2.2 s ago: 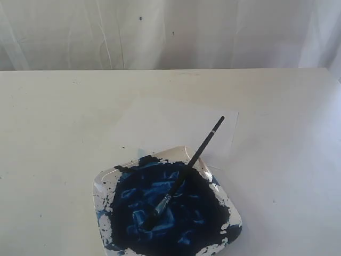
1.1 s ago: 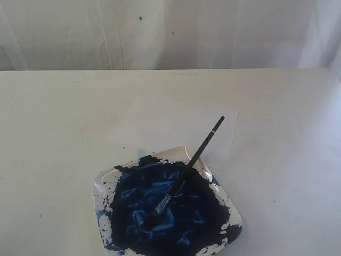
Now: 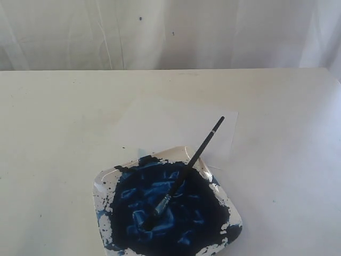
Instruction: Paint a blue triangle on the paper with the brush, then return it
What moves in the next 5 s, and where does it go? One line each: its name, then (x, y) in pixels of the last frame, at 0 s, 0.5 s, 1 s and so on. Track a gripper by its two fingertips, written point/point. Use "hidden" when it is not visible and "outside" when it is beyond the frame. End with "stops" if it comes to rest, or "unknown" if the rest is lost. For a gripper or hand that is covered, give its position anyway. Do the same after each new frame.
left gripper: outside outside outside outside (32, 138)/(34, 129) (78, 151)/(81, 143) (82, 150)/(85, 143) (97, 136)/(98, 129) (111, 119)/(112, 112) (114, 124)/(114, 119) (116, 130)/(116, 125)
right gripper: outside outside outside outside outside (295, 117)/(282, 105) (277, 125)/(266, 105) (275, 126)/(264, 103) (274, 128)/(263, 104) (272, 132)/(261, 108) (270, 137)/(259, 111)

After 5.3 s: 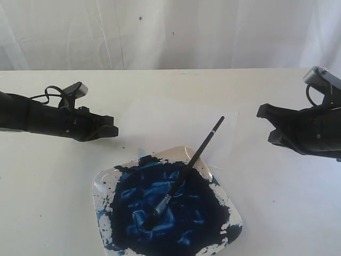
black paintbrush: (184, 173) (184, 173) (184, 173) (184, 173) (184, 173) (184, 173) (184, 173) (184, 173) (184, 174) (187, 177) (207, 177)
right gripper: (269, 139)/(258, 114) (269, 139)/(258, 113) (255, 140)/(248, 117) (232, 142)/(231, 124) (238, 140)/(218, 128) (226, 138)/(205, 123) (214, 142)/(198, 129) (205, 146)/(193, 137) (203, 145)/(194, 137) (199, 142)/(195, 138) (195, 140)/(195, 136)

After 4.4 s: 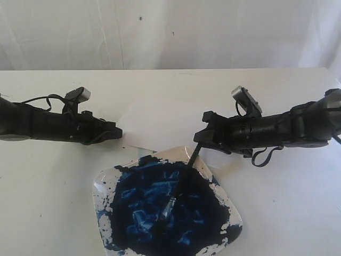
black paintbrush: (184, 177) (207, 177) (205, 173) (200, 152) (194, 132) (184, 129) (176, 119) (161, 107) (159, 92) (159, 70) (161, 61)
right gripper: (199, 142)/(194, 138) (196, 140)/(195, 137) (192, 136)/(191, 133) (185, 117)/(185, 113) (178, 100)/(178, 95) (165, 100)/(165, 96) (155, 89)/(155, 85) (140, 79)/(140, 74) (138, 64)/(138, 59) (139, 45)/(139, 40) (141, 38)/(141, 32)

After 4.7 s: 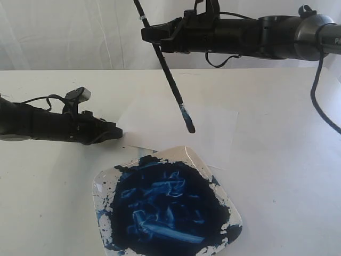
black paintbrush: (162, 61) (159, 61) (153, 61) (129, 63) (121, 65) (118, 68) (118, 70) (122, 69) (127, 68) (136, 65) (142, 64)
right gripper: (142, 36)/(142, 31) (141, 39)/(140, 34) (135, 42)/(134, 37) (110, 45)/(109, 40) (101, 46)/(99, 42) (97, 49)/(96, 45) (98, 51)/(97, 47) (101, 51)/(100, 46) (107, 50)/(105, 45) (117, 48)/(115, 43) (124, 47)/(122, 42)

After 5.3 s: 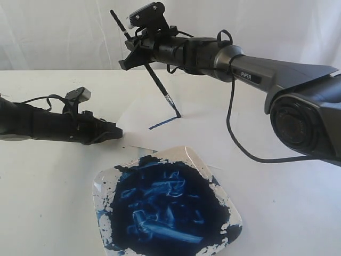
black paintbrush: (146, 64) (148, 64) (147, 64) (144, 61) (143, 59) (144, 64) (141, 68) (138, 81) (137, 87) (138, 88) (139, 92)
right gripper: (127, 46)/(125, 42) (130, 46)/(127, 42) (128, 46)/(126, 42) (125, 44)/(123, 39) (124, 41)/(122, 36) (123, 46)/(121, 41) (120, 50)/(118, 45) (114, 65)/(111, 61) (112, 71)/(109, 67) (112, 72)/(109, 68) (114, 76)/(111, 72)

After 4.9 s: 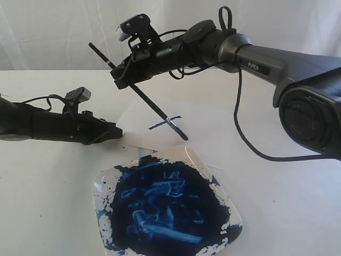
black paintbrush: (139, 92) (141, 92) (142, 87) (144, 82) (145, 78) (145, 75) (148, 77) (147, 70) (146, 70) (143, 62) (133, 57)
right gripper: (113, 76)/(110, 72) (117, 75)/(114, 70) (119, 70)/(116, 66) (121, 66)/(119, 61) (124, 61)/(121, 57) (124, 57)/(121, 53) (127, 60)/(124, 56) (127, 53)/(124, 49) (125, 55)/(123, 50) (124, 45)/(121, 40) (112, 38)/(110, 33)

